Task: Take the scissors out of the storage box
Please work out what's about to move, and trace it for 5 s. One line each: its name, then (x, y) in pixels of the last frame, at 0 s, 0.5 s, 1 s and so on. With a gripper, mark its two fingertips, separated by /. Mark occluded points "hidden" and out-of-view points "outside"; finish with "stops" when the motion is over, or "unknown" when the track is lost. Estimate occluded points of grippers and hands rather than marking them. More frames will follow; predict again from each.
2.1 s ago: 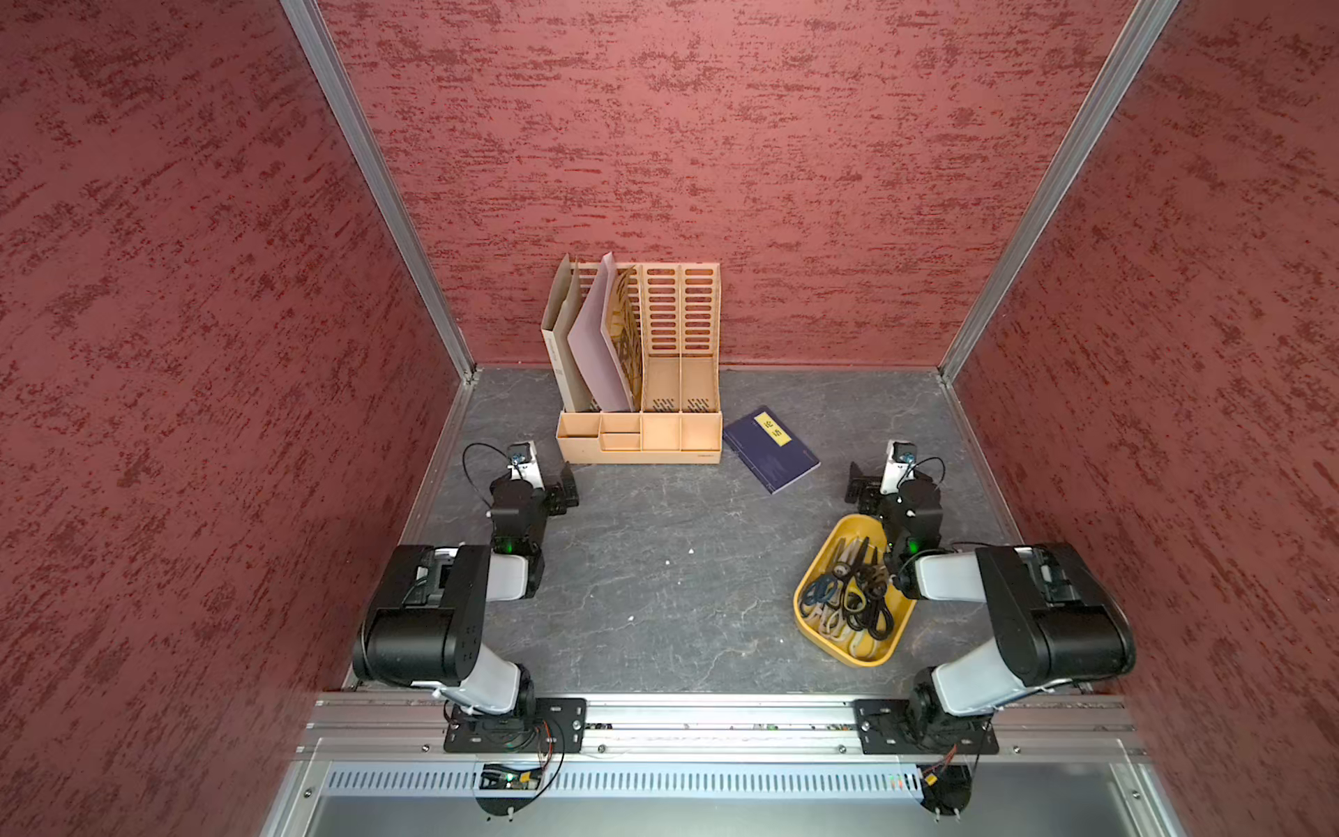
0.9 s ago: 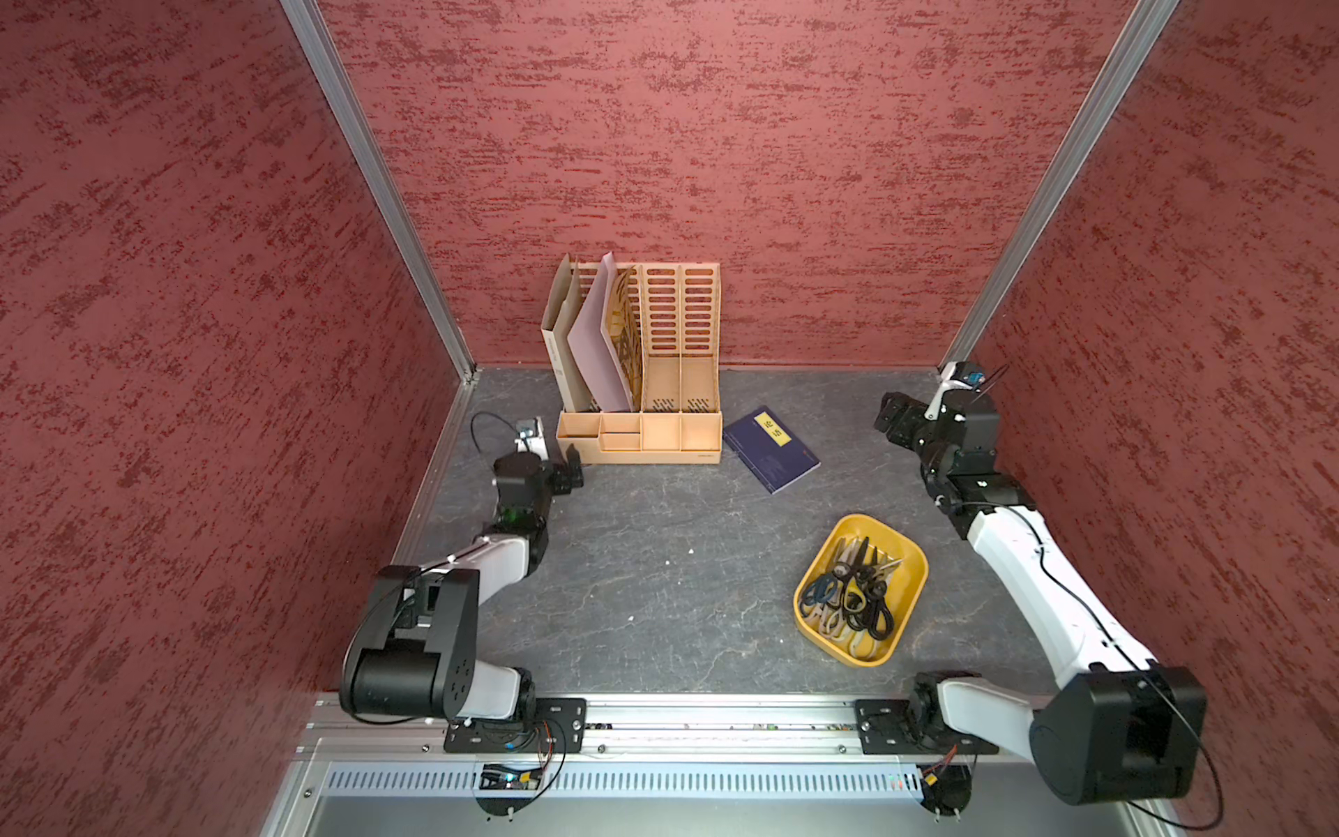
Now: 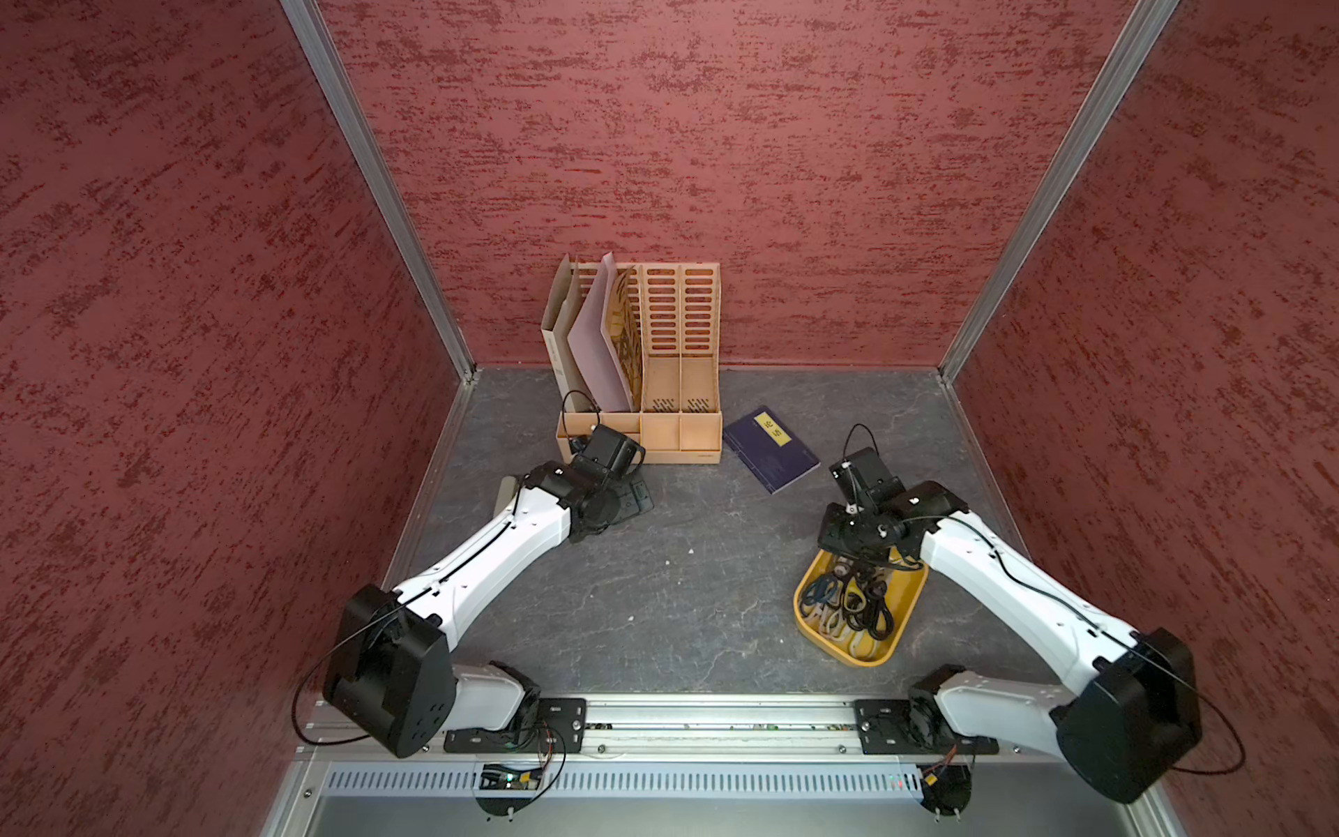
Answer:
yellow storage box: (860, 590) (860, 590) (813, 574) (726, 563) (690, 563) stops
blue-handled scissors: (829, 580) (829, 580) (787, 577) (700, 576) (667, 580) (667, 580) (667, 580) (667, 580) (667, 580) (667, 580) (683, 571)
yellow and black scissors: (856, 582) (856, 582) (810, 575) (723, 569) (690, 571) stops
small black scissors: (870, 573) (870, 573) (820, 562) (753, 552) hidden hidden hidden hidden hidden hidden hidden
medium black scissors: (870, 601) (870, 601) (828, 586) (741, 574) (707, 575) stops
large black scissors: (875, 596) (875, 596) (828, 581) (738, 567) (703, 567) stops
pink-gray scissors: (835, 598) (835, 598) (792, 590) (706, 585) (669, 588) stops
dark gray scissors: (851, 573) (851, 573) (803, 564) (713, 557) (678, 559) hidden hidden hidden hidden hidden hidden
cream-handled scissors: (866, 611) (866, 611) (825, 592) (740, 580) (705, 580) stops
robot's left gripper: (590, 520)/(639, 498) (562, 528)/(611, 502) (542, 554)/(587, 522) (540, 556)/(583, 522) (549, 560)/(591, 526) (564, 560)/(604, 525) (559, 572)/(600, 537) (557, 579)/(598, 543) stops
robot's right gripper: (819, 540)/(841, 548) (805, 552)/(824, 559) (785, 558)/(787, 559) (651, 559)/(655, 559) (654, 552)/(682, 550) (674, 570)/(690, 566) (679, 578)/(691, 574) (681, 583)/(691, 579) (675, 589)/(686, 585) (675, 591)/(685, 588) (685, 584)/(689, 582)

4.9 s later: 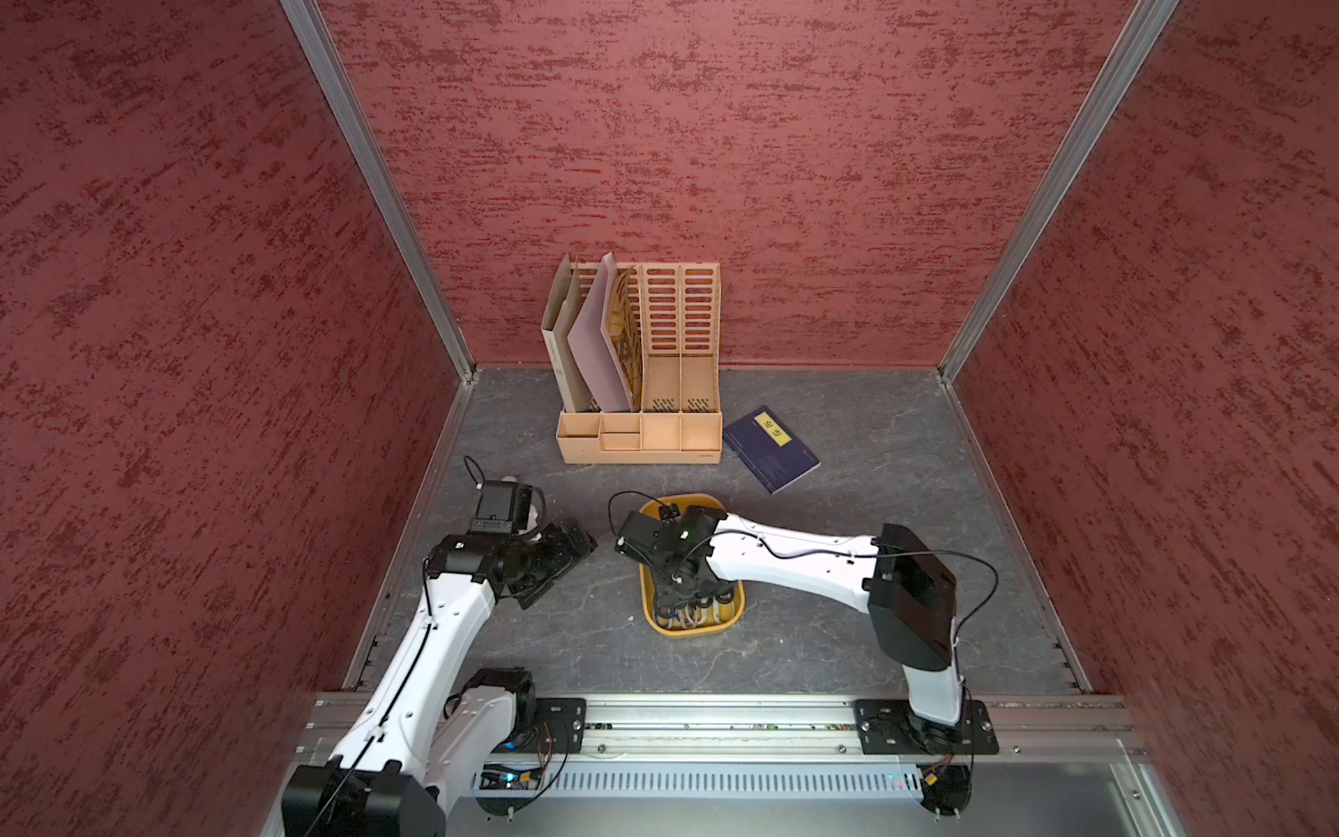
blue-handled scissors: (667, 580) (744, 537) (808, 501) (841, 464) (843, 460) (843, 460) hidden (843, 460) stops
robot's left gripper: (554, 581)/(596, 545) (569, 565)/(610, 531) (603, 547)/(647, 521) (599, 544)/(642, 517) (587, 540)/(631, 512) (582, 539)/(627, 511) (587, 538)/(632, 513) (589, 548)/(633, 523) (584, 551)/(628, 526) (572, 557)/(617, 530) (569, 559)/(614, 533)
robot's right gripper: (683, 589)/(687, 588) (735, 550)/(739, 549) (842, 501)/(846, 502) (860, 462)/(863, 463) (857, 472)/(860, 473) (863, 449)/(879, 454) (777, 504)/(798, 509) (707, 581)/(726, 578) (694, 596)/(711, 592) (690, 588)/(705, 584) (693, 586)/(701, 584)

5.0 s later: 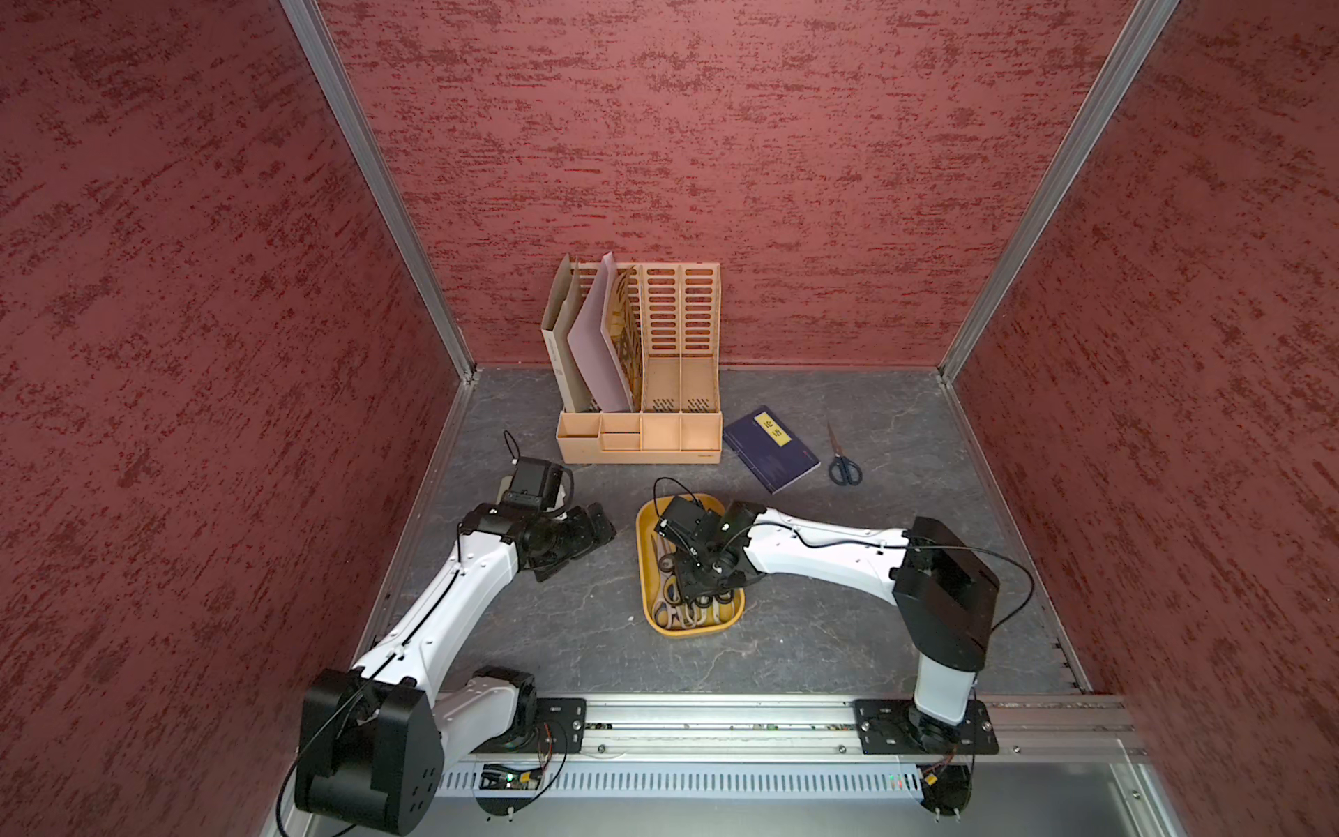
yellow and black scissors: (680, 569) (680, 565) (690, 530) (795, 462) (860, 439) (876, 448) (881, 456) hidden hidden (881, 458) (881, 458)
robot's left gripper: (569, 559)/(614, 533) (561, 557)/(605, 528) (566, 550)/(607, 519) (595, 548)/(637, 521) (591, 547)/(633, 518) (583, 551)/(626, 520) (587, 546)/(630, 516) (589, 545)/(633, 516) (596, 538)/(640, 515) (594, 545)/(638, 524) (583, 554)/(627, 531)
robot's right gripper: (692, 586)/(701, 584) (691, 583)/(695, 582) (707, 551)/(711, 550) (814, 478)/(818, 478) (876, 453)/(879, 453) (897, 460)/(900, 461) (894, 468)/(898, 469) (896, 457)/(910, 461) (818, 466)/(836, 470) (715, 546)/(733, 546) (699, 552)/(714, 550)

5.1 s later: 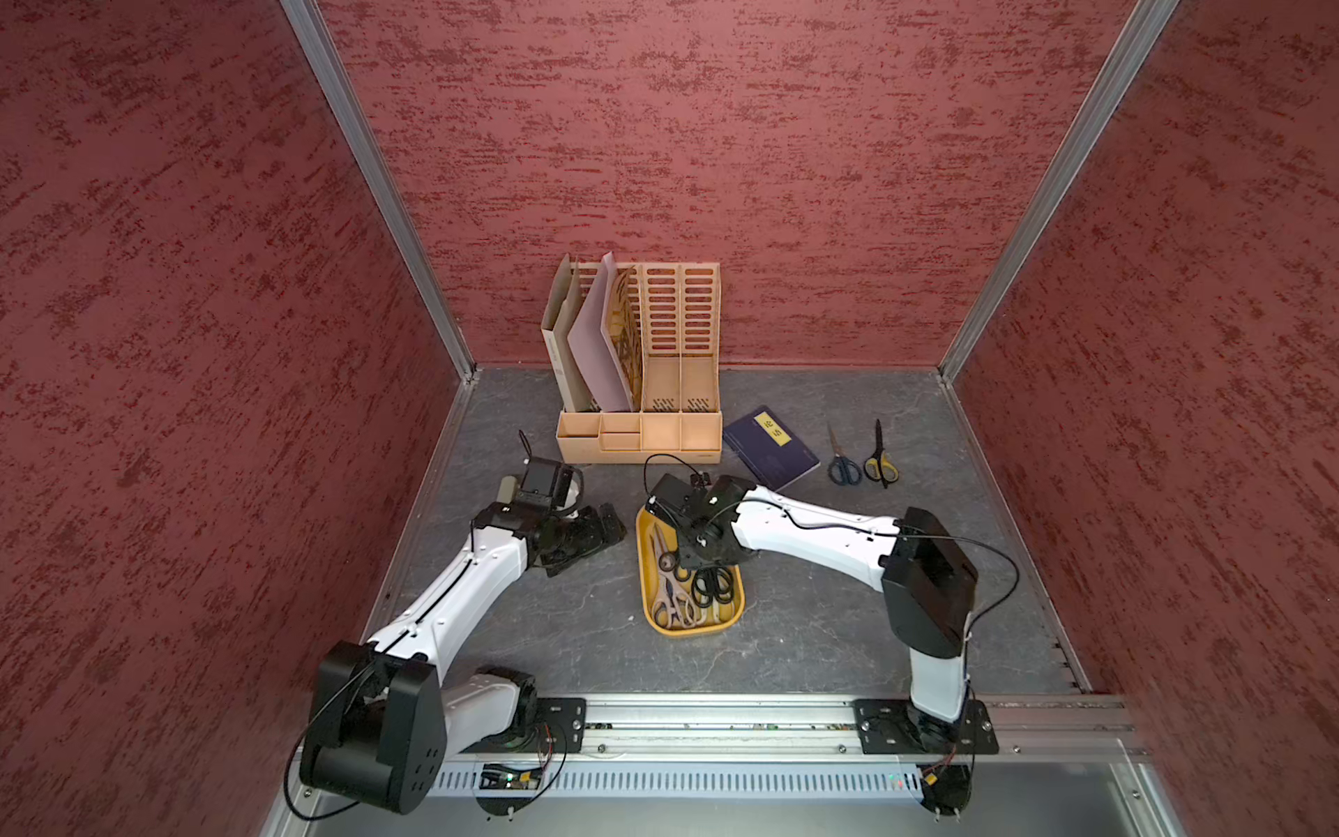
small black scissors: (697, 550) (697, 550) (697, 550) (697, 550) (697, 548) (744, 541) (801, 534) (822, 537) stops
robot's right gripper: (701, 554)/(715, 552) (705, 548)/(717, 548) (701, 552)/(712, 552) (702, 550)/(705, 550) (704, 547)/(706, 547) (727, 542)/(729, 541) (832, 537)/(834, 537) (837, 547)/(839, 547) (839, 547)/(841, 547) (823, 519)/(838, 516) (740, 531)/(757, 532)

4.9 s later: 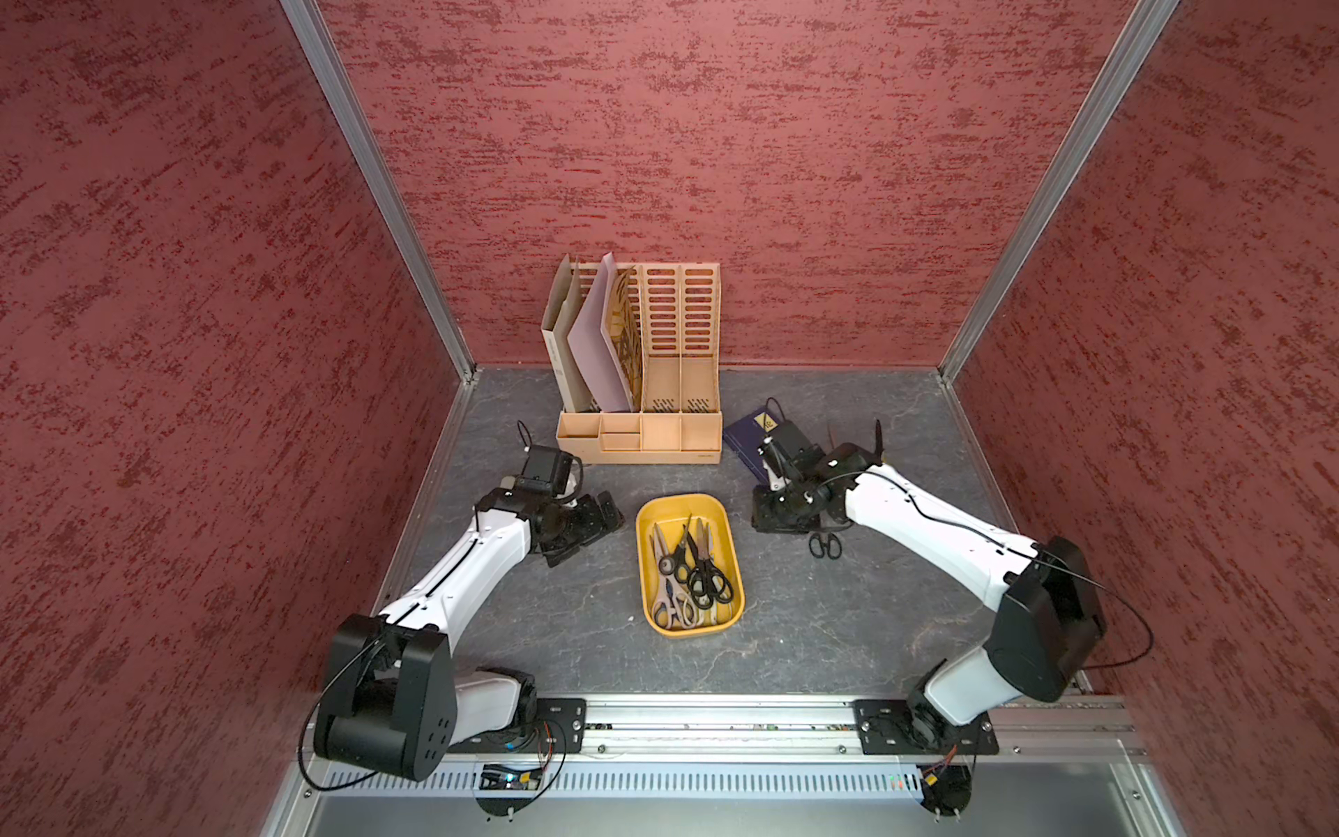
medium black scissors: (707, 575) (707, 575) (707, 575) (707, 575) (708, 568) (754, 559) (771, 553) stops
robot's right gripper: (752, 523)/(771, 525) (697, 575)/(718, 574) (695, 578)/(713, 577) (700, 579)/(709, 578) (696, 568)/(705, 568) (736, 548)/(745, 548) (774, 560)/(783, 560) (769, 557)/(777, 557) (760, 553)/(778, 553) (720, 539)/(738, 539) (692, 579)/(713, 576)

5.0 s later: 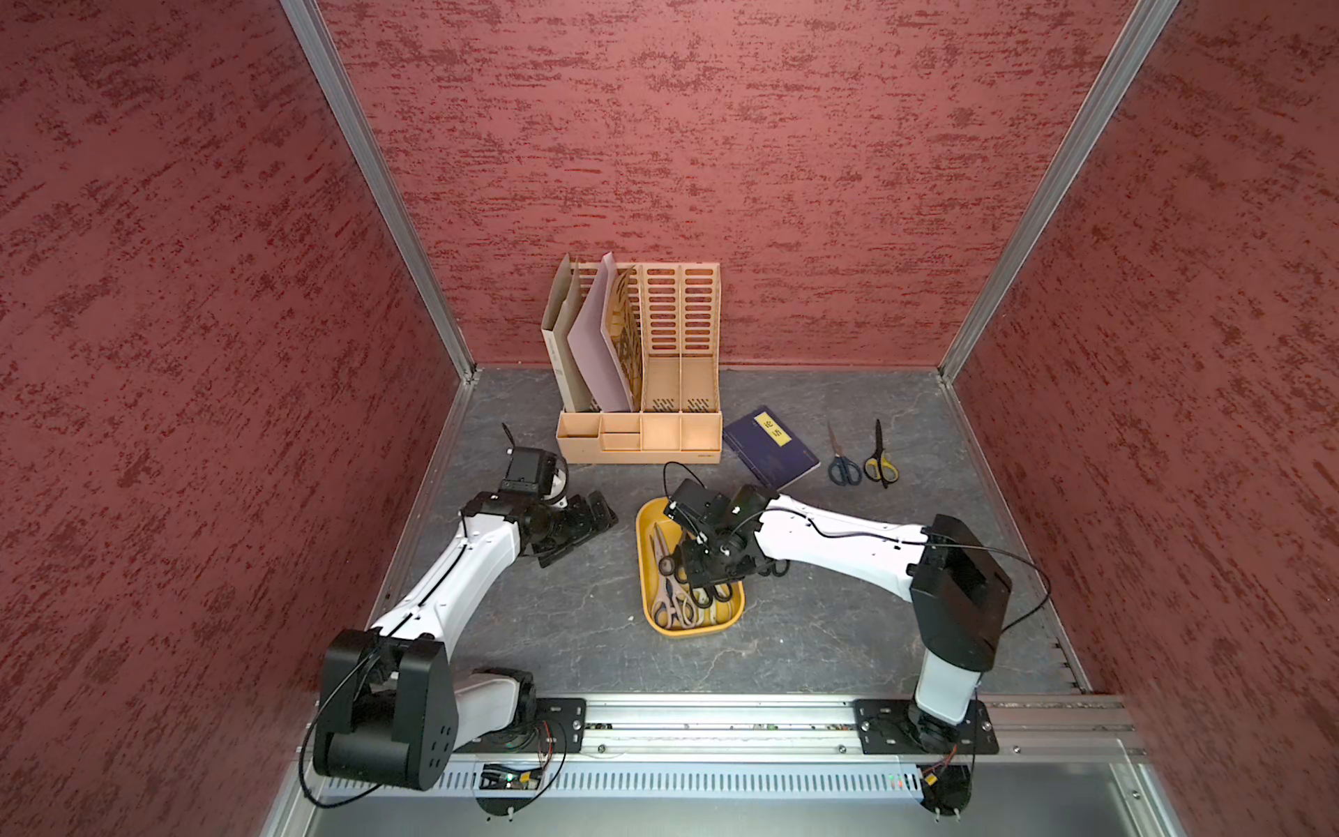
yellow storage box: (690, 563) (690, 563) (690, 563) (690, 563) (690, 563) (690, 563) (686, 565) (633, 548) (617, 544) stops
large black scissors: (703, 567) (703, 567) (703, 567) (703, 567) (695, 548) (739, 525) (755, 529) (738, 540) (724, 540) stops
pink-gray scissors: (669, 588) (669, 588) (669, 588) (669, 588) (669, 588) (669, 588) (665, 588) (614, 571) (598, 567) stops
dark gray scissors: (678, 559) (678, 559) (678, 559) (678, 559) (678, 559) (678, 559) (678, 561) (627, 544) (611, 540) stops
cream-handled scissors: (705, 580) (705, 580) (705, 580) (705, 580) (705, 580) (705, 580) (703, 582) (652, 562) (636, 557) stops
robot's left gripper: (574, 546)/(616, 520) (573, 548)/(616, 523) (573, 551)/(616, 525) (573, 551)/(616, 525) (599, 537)/(645, 519) (632, 539)/(654, 537) (641, 535)/(645, 535) (586, 522)/(589, 521) (549, 515)/(582, 508) (562, 512)/(593, 504) (571, 528)/(599, 524)
robot's right gripper: (692, 579)/(713, 576) (695, 586)/(715, 582) (698, 592)/(711, 589) (699, 591)/(709, 588) (692, 563)/(703, 562) (735, 545)/(746, 545) (753, 547)/(764, 547) (735, 555)/(746, 555) (723, 553)/(733, 553) stops

